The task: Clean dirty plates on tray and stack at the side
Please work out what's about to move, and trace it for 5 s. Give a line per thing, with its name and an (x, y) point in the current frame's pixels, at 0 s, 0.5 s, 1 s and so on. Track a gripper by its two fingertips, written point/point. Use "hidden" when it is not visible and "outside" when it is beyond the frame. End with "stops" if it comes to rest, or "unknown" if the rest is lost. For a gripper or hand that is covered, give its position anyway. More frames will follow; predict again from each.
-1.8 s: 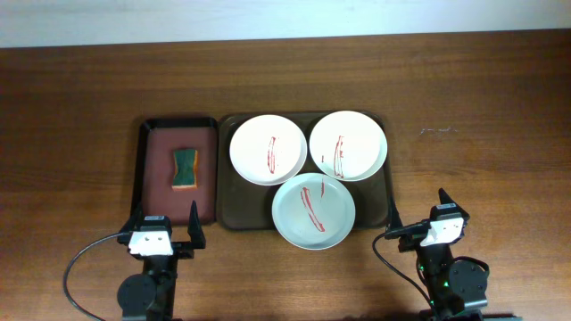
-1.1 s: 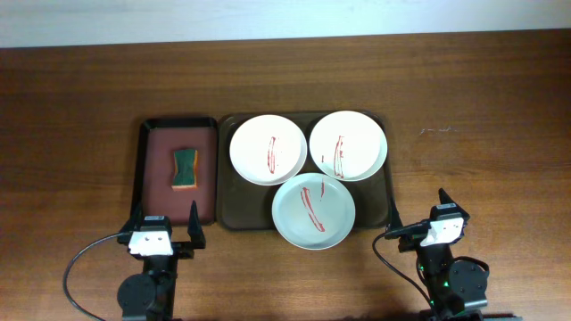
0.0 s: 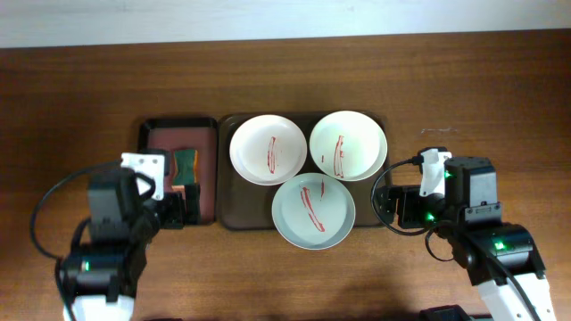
green and orange sponge: (185, 169) (185, 169) (189, 175) (192, 178) (193, 178) (186, 162) (172, 125) (178, 118) (244, 161) (311, 204) (312, 202)
robot's left gripper: (149, 185)/(198, 187) (155, 150)/(187, 147) (184, 170)/(184, 170) (195, 177)/(195, 177) (195, 178)/(195, 178) (194, 176)/(194, 176) (170, 120)/(170, 120) (167, 124)/(167, 124) (219, 167)/(219, 167) (327, 205)/(327, 205) (330, 220)/(330, 220)
robot's right gripper: (376, 193)/(419, 191) (373, 194)/(415, 192) (373, 194)/(415, 192) (358, 214)/(376, 217) (346, 219)/(355, 221) (350, 205)/(350, 205) stops

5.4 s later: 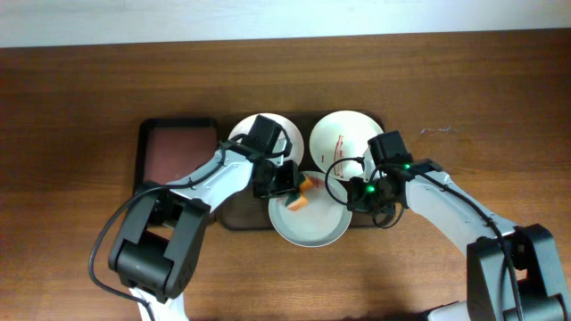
green and orange sponge: (299, 191) (303, 189) (307, 187) (311, 185) (260, 180) (209, 174) (190, 174) (191, 177) stops
pale blue plate: (310, 209) (310, 209) (310, 209) (310, 209) (307, 210) (305, 212) (307, 199) (313, 177) (318, 154) (384, 144) (446, 165)
robot's left gripper: (296, 191)/(296, 191) (310, 188)/(310, 188) (312, 189)/(312, 189) (312, 184)/(312, 184) (302, 182)/(302, 182) (206, 166)/(206, 166) (191, 182)/(191, 182) (195, 178)/(195, 178) (183, 169)/(210, 169) (186, 169)/(210, 169) (190, 189)/(201, 189)
robot's right gripper: (350, 205)/(350, 205) (350, 205)/(350, 205) (351, 205)/(351, 205) (350, 205)/(351, 205) (350, 205)/(351, 205) (346, 210)/(354, 211) (346, 210)/(346, 210) (371, 164)/(371, 164) (354, 152)/(354, 152) (411, 145)/(412, 145) (500, 188)/(500, 188)

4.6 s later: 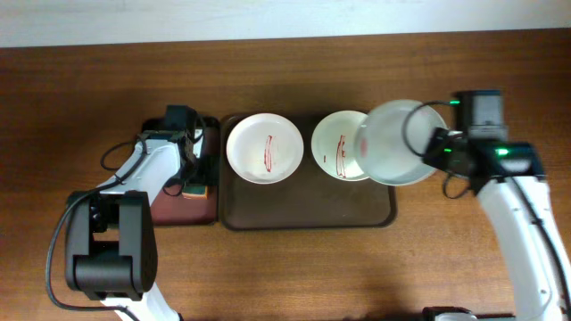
green and orange sponge: (195, 178) (195, 178) (195, 178) (195, 178) (196, 178) (197, 179) (198, 179) (199, 179) (189, 141) (180, 119) (179, 117)
pale blue plate: (401, 143) (458, 170) stops
pinkish white plate: (265, 148) (265, 148) (265, 148) (265, 168) (267, 185) (275, 189) (280, 191) stops
robot's left gripper: (179, 178)/(212, 177) (181, 189)/(210, 189) (179, 188)/(212, 188) (180, 188)/(212, 188) (180, 187)/(212, 187) (191, 172)/(207, 171) (188, 175)/(208, 175) (199, 181)/(199, 181) (194, 143)/(194, 143) (181, 126)/(181, 126) (171, 114)/(171, 114)
robot's right gripper: (443, 152)/(443, 152) (496, 189)/(496, 190) (377, 159)/(398, 166) (283, 167)/(304, 168) (312, 195)/(312, 195) (318, 197)/(319, 197) stops

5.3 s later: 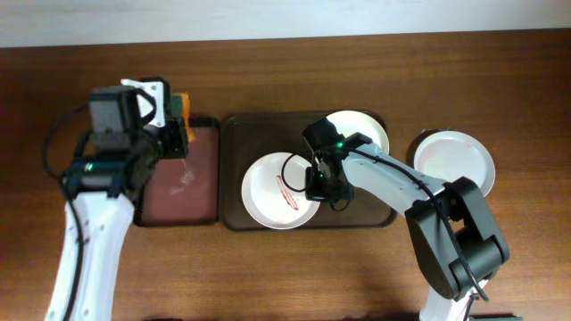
green and orange sponge: (180, 118) (194, 164) (266, 170) (280, 181) (294, 192) (275, 193) (234, 187) (202, 183) stops
pinkish white plate: (280, 191) (280, 191) (280, 191) (280, 191) (280, 191) (283, 188) (287, 184) (295, 175) (313, 152) (318, 144) (356, 132)
robot's left gripper: (179, 123)/(179, 123) (195, 166)/(195, 166) (265, 172)/(265, 172) (296, 194)/(296, 194) (300, 198)/(300, 198) (277, 182)/(277, 182) (219, 168)/(219, 168) (195, 184)/(204, 184) (200, 175)/(205, 174) (200, 186)/(200, 186) (183, 177)/(215, 176)
robot's right gripper: (320, 197)/(320, 197) (320, 197)/(320, 197) (320, 197)/(320, 197) (320, 197)/(320, 197) (320, 197)/(320, 197) (320, 197)/(320, 197) (320, 197)/(320, 197) (345, 166)/(345, 166) (357, 146)/(357, 146) (361, 143)/(361, 143) (378, 126)/(378, 126)

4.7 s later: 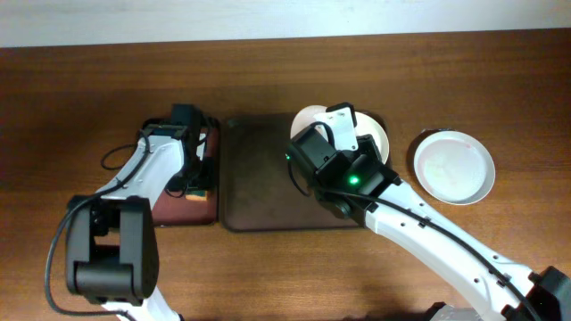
green and orange sponge: (198, 180) (198, 180) (198, 180) (198, 180) (198, 180) (196, 174) (185, 142) (175, 114) (167, 107) (190, 148) (272, 166)
pinkish white plate: (318, 143) (382, 124) (424, 144) (454, 167) stops
pale green plate: (350, 145) (350, 145) (350, 145) (345, 148) (319, 163) (298, 175) stops
robot's left gripper: (186, 186)/(209, 185) (183, 177)/(215, 176) (184, 177)/(216, 176) (184, 178)/(216, 176) (184, 179)/(215, 177) (192, 172)/(212, 171) (195, 159)/(195, 159) (173, 113)/(173, 113) (168, 107)/(168, 107) (191, 144)/(191, 144) (271, 158)/(271, 158)
robot's right gripper: (361, 141)/(361, 141) (412, 123)/(412, 123) (498, 173)/(503, 178) (379, 156)/(399, 164) (355, 177)/(355, 177) (336, 182)/(336, 182) stops

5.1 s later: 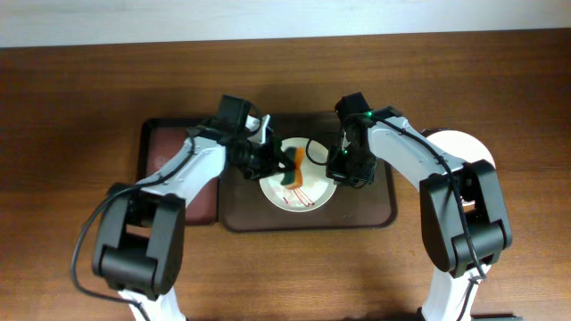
green and orange sponge: (292, 168) (307, 182) (257, 154) (186, 162) (200, 170) (208, 175) (209, 179) (208, 182) stops
pale green plate: (298, 175) (298, 175) (298, 174) (298, 175) (299, 175) (299, 176) (299, 176) (299, 176) (304, 174) (326, 165) (340, 168)
small black tray of reddish water: (178, 171) (175, 172) (160, 173) (162, 172) (175, 169) (183, 168) stops
robot's left gripper: (290, 165)/(290, 165) (312, 186)/(312, 186) (268, 146)/(268, 146) (182, 165)/(182, 165) (216, 173)/(216, 173) (197, 166)/(217, 163) (191, 184)/(217, 181) (192, 190)/(220, 186) (201, 197)/(213, 195) (184, 177)/(224, 172) (184, 178)/(224, 173)
robot's right gripper: (336, 182)/(336, 182) (336, 182)/(336, 182) (336, 183)/(336, 183) (336, 183)/(336, 183) (336, 183)/(336, 183) (336, 183)/(336, 184) (336, 184)/(336, 184) (336, 184)/(337, 184) (336, 184)/(337, 184) (372, 156)/(372, 156) (377, 155)/(393, 157)

